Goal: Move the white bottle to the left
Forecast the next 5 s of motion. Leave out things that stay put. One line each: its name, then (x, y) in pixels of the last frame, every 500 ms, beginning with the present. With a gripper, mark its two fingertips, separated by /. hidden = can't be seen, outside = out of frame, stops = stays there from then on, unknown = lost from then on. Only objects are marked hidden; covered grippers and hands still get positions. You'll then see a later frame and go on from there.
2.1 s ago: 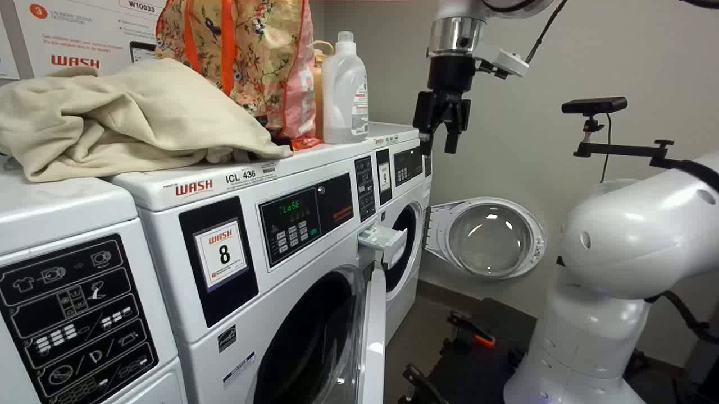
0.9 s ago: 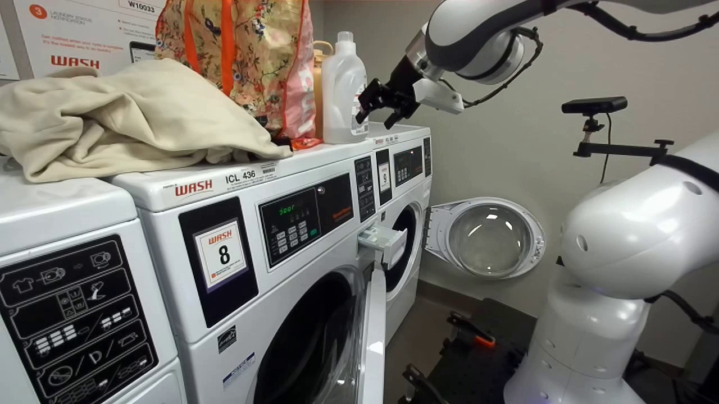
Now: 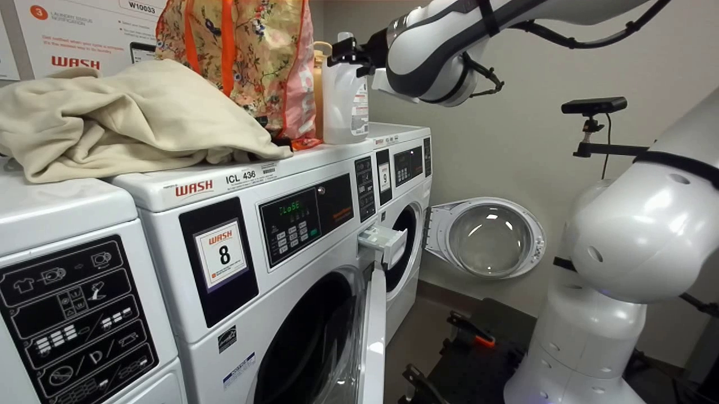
white plastic bottle: (345, 91) (345, 91) (345, 91) (345, 91) (346, 91) (347, 91) (352, 91) (354, 91) (337, 89) (306, 86) (274, 85)
gripper: (357, 71)/(330, 62) (358, 68)/(331, 59) (348, 96)/(321, 89) (338, 90)/(311, 83) (334, 94)/(309, 87) (329, 95)/(318, 92) (334, 93)/(326, 90) (340, 86)/(332, 83) (320, 76)/(312, 73) (283, 68)/(273, 63) (247, 64)/(236, 58)

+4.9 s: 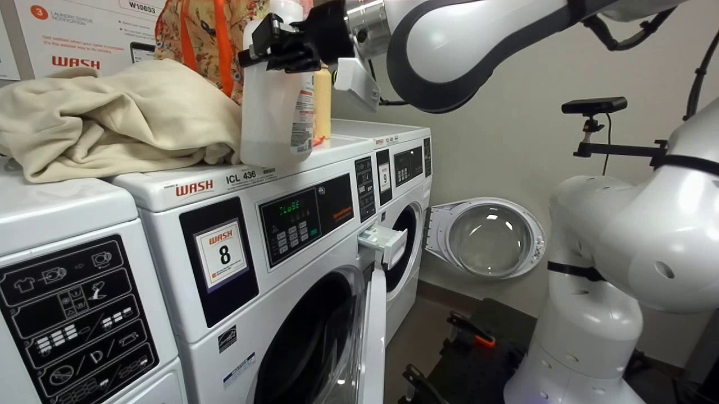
white plastic bottle: (279, 85) (246, 81) (237, 77) (231, 73) (224, 68) (215, 59) (231, 52) (235, 61) (232, 73) (233, 79) (234, 79)
cream sweatshirt: (125, 121) (117, 121) (113, 121) (109, 121) stops
gripper: (252, 64)/(241, 59) (214, 49)/(201, 42) (183, 43)/(170, 35) (190, 30)/(178, 20) (192, 34)/(179, 23) (178, 18)/(165, 5) (206, 10)/outside (203, 23)/(190, 14) (199, 45)/(185, 37) (200, 52)/(181, 42) (207, 51)/(158, 25)

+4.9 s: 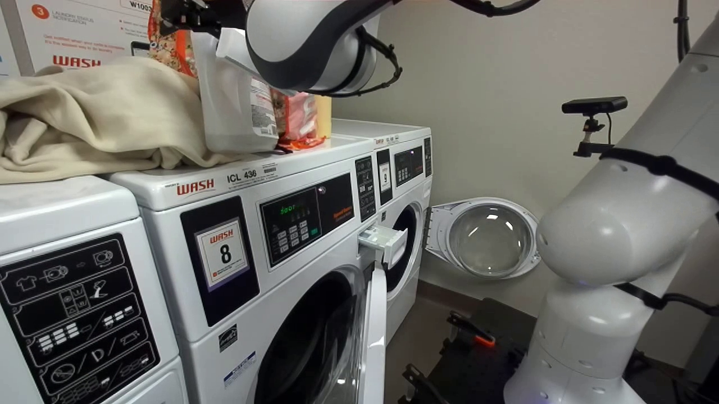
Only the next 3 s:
gripper: (206, 50)/(165, 29) (204, 59)/(149, 31) (211, 78)/(157, 55) (219, 92)/(166, 71) (229, 94)/(177, 74) (240, 100)/(190, 81) (260, 95)/(213, 76)

